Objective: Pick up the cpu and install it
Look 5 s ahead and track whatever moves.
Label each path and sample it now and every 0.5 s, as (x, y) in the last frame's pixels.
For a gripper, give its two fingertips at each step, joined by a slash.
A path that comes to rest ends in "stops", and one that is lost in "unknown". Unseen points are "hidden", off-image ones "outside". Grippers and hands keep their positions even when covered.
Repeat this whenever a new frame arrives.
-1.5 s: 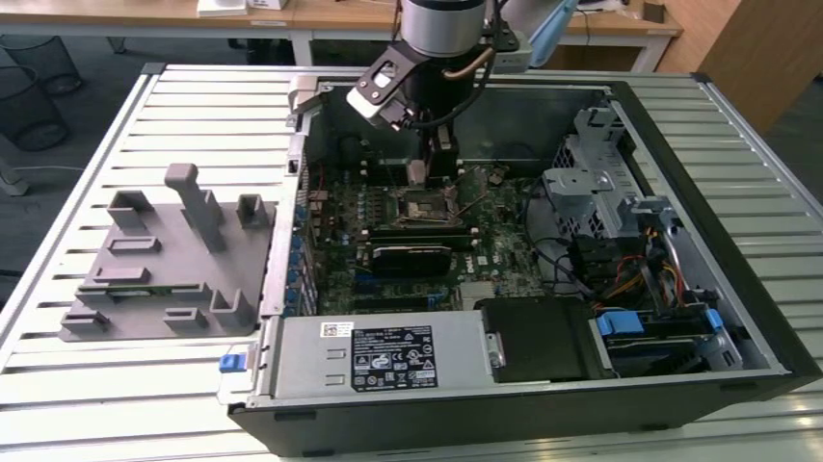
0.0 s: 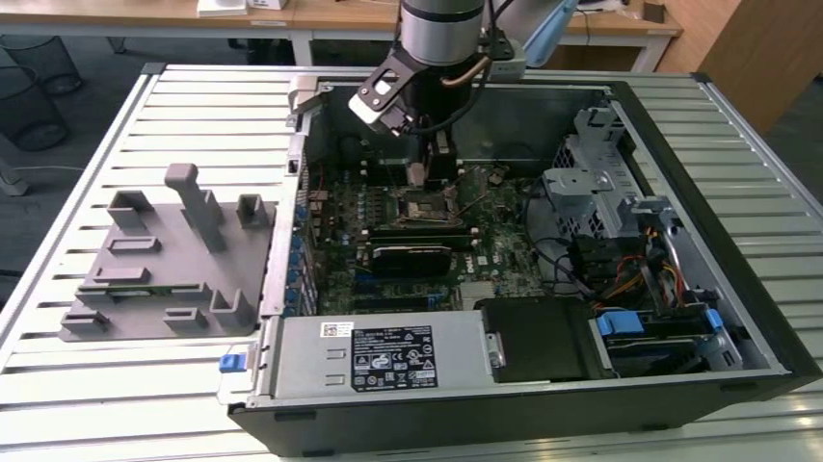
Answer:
silver square CPU: (426, 173) (426, 175) (425, 177) (424, 180) (424, 184) (424, 189) (424, 192) (424, 195) stops
gripper: (431, 195)/(426, 172) (431, 196)/(426, 173) (430, 199)/(425, 176) (430, 202)/(425, 179) (429, 206)/(424, 183) (428, 210)/(425, 187) (428, 213)/(424, 190) (428, 215)/(424, 192) stops

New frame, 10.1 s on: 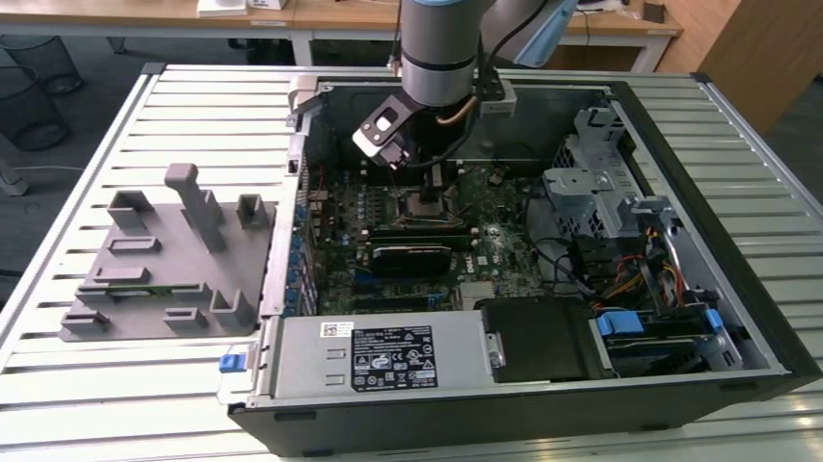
gripper: (428, 209)/(427, 203) (427, 204)/(427, 204) (428, 203)/(428, 203) (428, 202)/(428, 201) (428, 200)/(428, 199) (428, 197)/(428, 197) (428, 195)/(428, 194) (429, 192)/(429, 192) (429, 190)/(429, 190) (429, 185)/(429, 185) (429, 183)/(429, 183)

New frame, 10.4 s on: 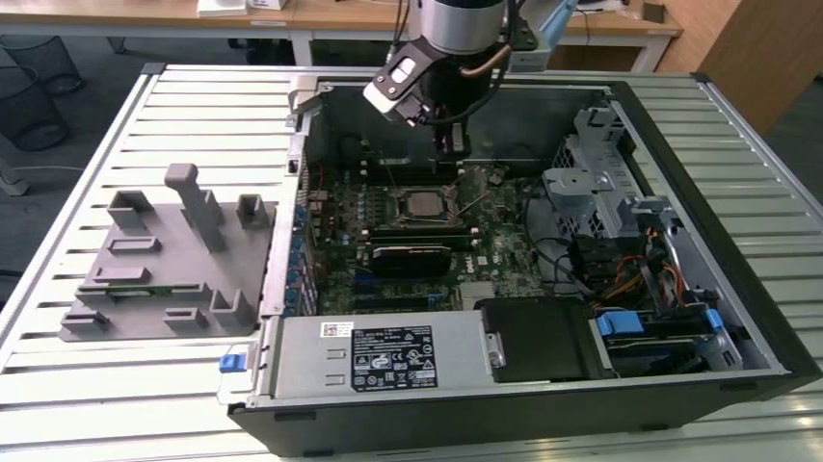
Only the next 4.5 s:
gripper: (442, 178)/(442, 178) (445, 178)/(445, 178) (449, 178)/(449, 178) (455, 178)/(455, 178) (456, 178)/(456, 178) (460, 179)/(460, 179) (463, 180)/(463, 180) (470, 180)/(470, 180) (474, 179)/(474, 178) (477, 177)/(477, 177)

